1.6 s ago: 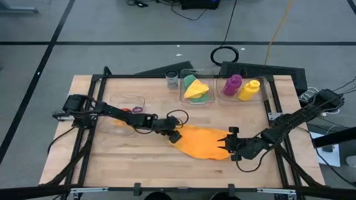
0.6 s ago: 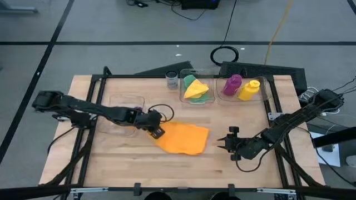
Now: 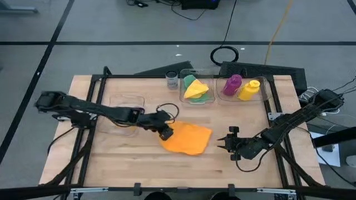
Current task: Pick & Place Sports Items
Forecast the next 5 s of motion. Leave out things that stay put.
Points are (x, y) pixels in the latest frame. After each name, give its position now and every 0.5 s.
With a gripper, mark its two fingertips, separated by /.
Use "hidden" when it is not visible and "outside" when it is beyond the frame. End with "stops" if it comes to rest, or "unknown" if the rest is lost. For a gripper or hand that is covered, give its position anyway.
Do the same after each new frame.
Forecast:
orange cloth: (185, 138) (189, 140) (193, 141) (194, 143) stops
left gripper: (164, 131)/(163, 132) (177, 134)/(176, 136) (190, 137)/(189, 139) (196, 139)/(196, 141) (199, 140)/(199, 142) (202, 141)/(201, 143) (199, 139)/(198, 141) (195, 136)/(194, 139) (192, 134)/(190, 140) (188, 133)/(185, 141) (187, 134)/(184, 142)
right gripper: (217, 140)/(217, 146) (217, 140)/(217, 146) (217, 140)/(217, 146) (215, 139)/(215, 146) (213, 138)/(212, 145) stops

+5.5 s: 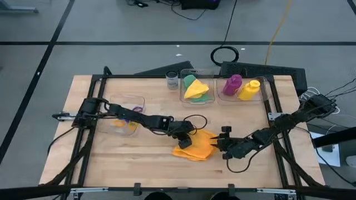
orange cloth: (195, 145) (195, 146) (194, 147) (195, 148) (197, 146) (202, 143) (204, 140) (204, 140) (204, 139) (202, 139) (196, 134)
left gripper: (187, 136)/(185, 142) (191, 136)/(190, 143) (195, 137)/(194, 145) (198, 138)/(198, 146) (200, 137)/(200, 144) (204, 137)/(203, 142) (204, 136)/(204, 141) (205, 136)/(205, 139) (206, 133)/(207, 139) (199, 128)/(201, 136) (189, 125)/(190, 134)
right gripper: (210, 138)/(210, 144) (206, 137)/(206, 144) (202, 136)/(203, 144) (199, 134)/(200, 143) (200, 128)/(200, 140) (199, 129)/(200, 141) (200, 131)/(200, 138) (201, 134)/(201, 136) (200, 134)/(200, 136) (199, 134)/(199, 136) (193, 131)/(193, 132)

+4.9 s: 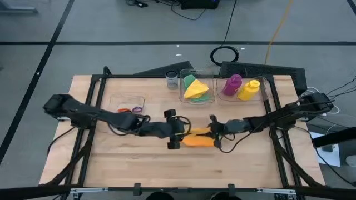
orange cloth: (197, 137) (189, 119) (196, 88) (197, 87) (194, 89) (195, 89) (195, 89) (195, 85) (194, 89) stops
left gripper: (190, 124)/(191, 133) (185, 131)/(186, 139) (178, 139)/(178, 148) (176, 139)/(176, 148) (176, 138)/(177, 147) (176, 138)/(177, 147) (176, 138)/(177, 147) (176, 138)/(177, 147) (178, 138)/(178, 147) (176, 137)/(177, 146) (165, 135)/(164, 145)
right gripper: (195, 134)/(195, 136) (186, 118)/(186, 119) (194, 87)/(194, 88) (196, 83)/(196, 84) (191, 88)/(191, 89) (191, 87)/(191, 88) (191, 85)/(191, 87) (195, 77)/(194, 82) (194, 75)/(194, 83) (194, 78)/(193, 86) (202, 86)/(200, 93)

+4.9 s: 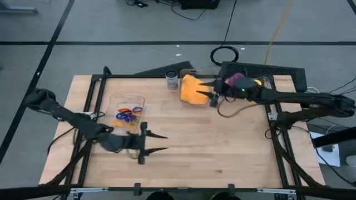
left gripper: (169, 138)/(169, 148) (150, 126)/(148, 136) (141, 118)/(140, 127) (140, 114)/(139, 123) (142, 114)/(142, 123) (141, 114)/(140, 122) (139, 113)/(137, 121) stops
right gripper: (199, 84)/(196, 91) (215, 95)/(215, 101) (231, 102)/(231, 107) (238, 107)/(238, 111) (236, 111)/(236, 114) (234, 113)/(234, 116) (233, 115)/(233, 118) stops

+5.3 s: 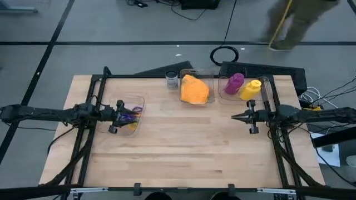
left gripper: (140, 113)/(138, 121) (134, 112)/(130, 120) stops

